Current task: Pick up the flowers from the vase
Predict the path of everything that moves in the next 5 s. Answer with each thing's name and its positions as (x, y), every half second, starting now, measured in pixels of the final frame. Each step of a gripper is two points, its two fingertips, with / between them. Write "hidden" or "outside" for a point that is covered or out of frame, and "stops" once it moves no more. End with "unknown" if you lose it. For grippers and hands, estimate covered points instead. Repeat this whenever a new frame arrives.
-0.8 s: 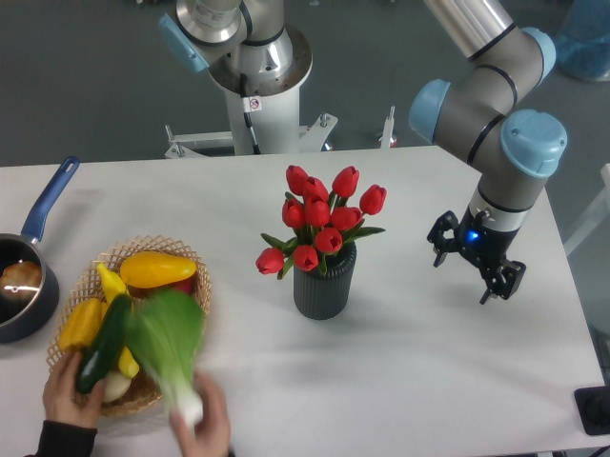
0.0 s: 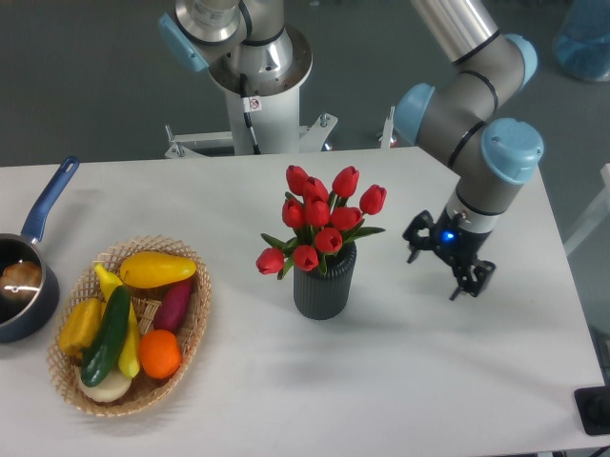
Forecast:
gripper: (458, 293)/(418, 260) (416, 289)/(374, 257) (423, 258)/(377, 226) (379, 234)/(338, 196) (343, 238)/(304, 194) (346, 242)/(306, 198) (346, 243)/(315, 211) (353, 245)/(320, 211) (341, 240)/(325, 223) (337, 233)/(335, 230) (342, 232)/(342, 232)

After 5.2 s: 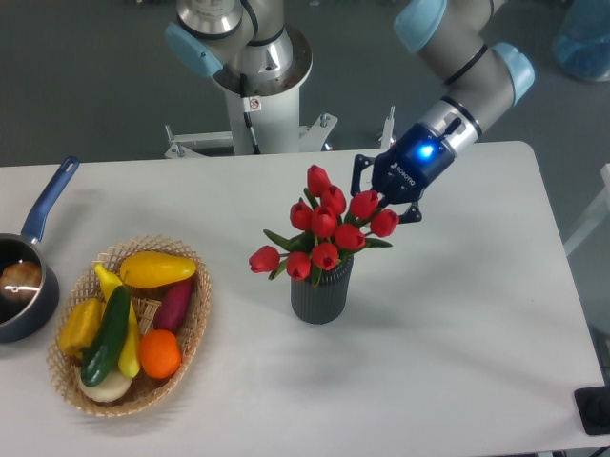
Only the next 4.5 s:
red tulip bouquet: (324, 233) (360, 231) (334, 217) (324, 198) (322, 178) (344, 155) (380, 144) (412, 194) (434, 254) (452, 301)
dark ribbed vase: (320, 282) (336, 272) (344, 266) stops
gripper: (346, 231)/(346, 231) (380, 226)/(380, 226) (358, 210)/(358, 210) (341, 191)/(341, 191) (339, 176)/(339, 176) (347, 155)/(347, 155) (388, 142)/(388, 142) (482, 184)/(482, 184) (481, 250)/(481, 250) (485, 280)/(485, 280)

